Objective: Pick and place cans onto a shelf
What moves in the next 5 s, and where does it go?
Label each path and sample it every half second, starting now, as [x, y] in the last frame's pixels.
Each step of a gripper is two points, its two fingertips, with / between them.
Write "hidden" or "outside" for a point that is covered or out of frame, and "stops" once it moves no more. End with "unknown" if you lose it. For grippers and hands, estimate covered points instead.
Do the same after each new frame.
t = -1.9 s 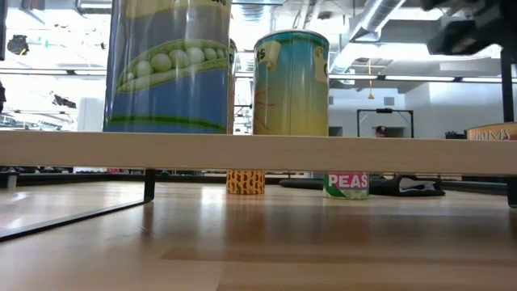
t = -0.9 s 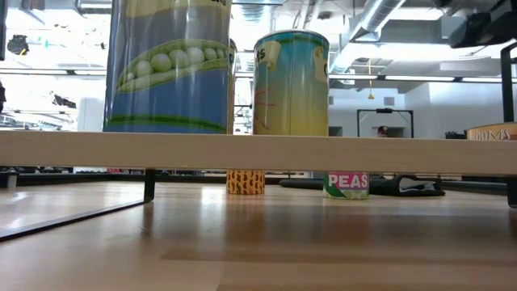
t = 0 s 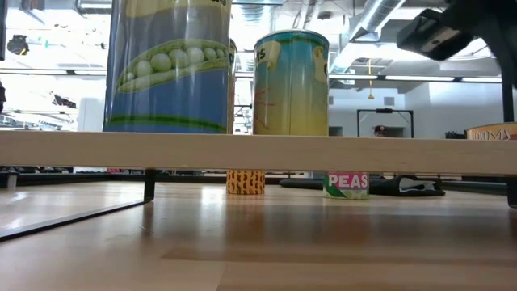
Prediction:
robot's left gripper: [193, 43]/[193, 43] [193, 43]/[193, 43] [193, 43]/[193, 43] [193, 43]/[193, 43] [193, 43]/[193, 43] [188, 42]/[188, 42] [179, 17]/[179, 17] [167, 8]/[167, 8] [163, 1]/[163, 1] stops
robot's right gripper: outside outside outside [507, 106]/[487, 112] [350, 107]/[345, 109] [264, 89]/[265, 93] [235, 123]/[237, 127] [233, 132]/[238, 139] [234, 159]/[241, 165] [235, 144]/[240, 150] [238, 144]/[243, 149]

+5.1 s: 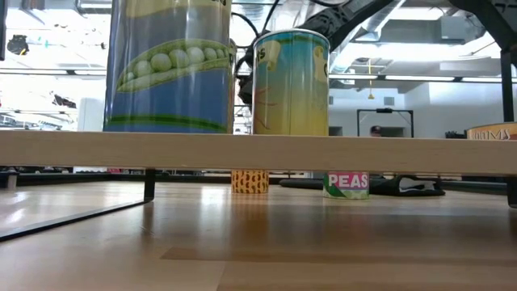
orange spicy black beans can: [250, 177] [250, 177] [253, 177] [255, 176] [265, 107] [308, 29] [341, 59] [374, 89] [400, 112] [405, 118] [405, 118]
robot's left gripper: [165, 0]/[165, 0] [168, 1]/[168, 1] outside outside outside outside outside stops
robot's right gripper: [244, 148]/[249, 153] [254, 157]/[258, 160] [256, 159]/[260, 162] [258, 158]/[258, 158] [270, 95]/[270, 95] [310, 32]/[310, 32] [374, 44]/[374, 44] [389, 85]/[389, 85] [389, 96]/[389, 96] [396, 97]/[395, 98] [395, 96]/[394, 98]

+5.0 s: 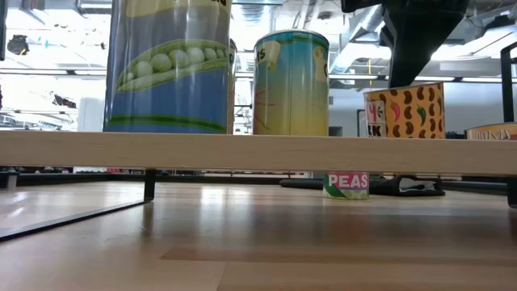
green and pink peas can: [346, 179] [346, 179] [346, 179] [346, 179] [346, 179] [346, 179] [346, 179] [346, 179] [345, 179] [343, 179] [335, 159]
robot's right gripper: [395, 96]/[394, 98] [401, 96]/[399, 99] [397, 98]/[396, 100] [397, 98]/[395, 101] [394, 99]/[390, 105] [373, 87]/[373, 92] [338, 108]/[339, 112] [336, 145]/[338, 147] [336, 154]/[336, 157] [334, 163]/[335, 165] [327, 161]/[328, 161]

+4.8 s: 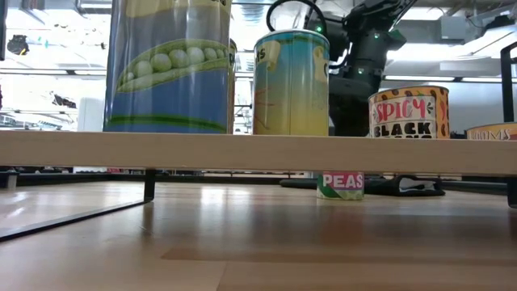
green and pink peas can: [341, 179] [326, 129] [365, 50] [415, 14] [475, 43] [502, 61] [500, 68] [508, 75] [514, 84] stops
robot's right gripper: [332, 162]/[334, 164] [322, 129]/[322, 130] [373, 21]/[373, 21] outside [473, 41]/[473, 41] [488, 44]/[488, 44] [472, 60]/[472, 60] [486, 59]/[480, 67] [480, 45]/[474, 59] [424, 2]/[423, 10] outside

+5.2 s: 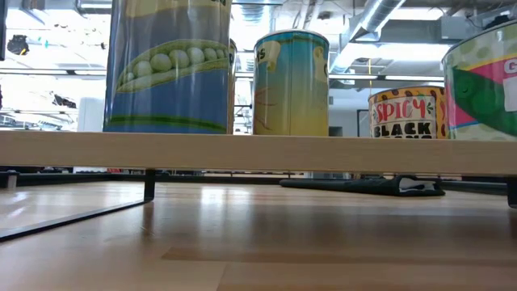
robot's left gripper: outside outside outside outside [178, 25]/[178, 25] [178, 33]/[178, 33] [161, 32]/[161, 32] [153, 24]/[153, 24] [150, 30]/[150, 30] [134, 45]/[134, 45] [135, 44]/[135, 44]
robot's right gripper: outside outside outside outside outside outside outside outside [457, 4]/[441, 17] [438, 21]/[426, 32] [433, 26]/[421, 37]

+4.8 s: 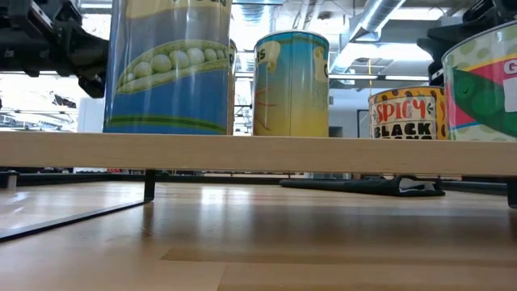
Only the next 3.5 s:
robot's right gripper: [431, 29]/[420, 40] [427, 34]/[416, 44] [415, 57]/[408, 66] [408, 60]/[403, 69] [408, 66]/[403, 76] [408, 71]/[403, 81] stops

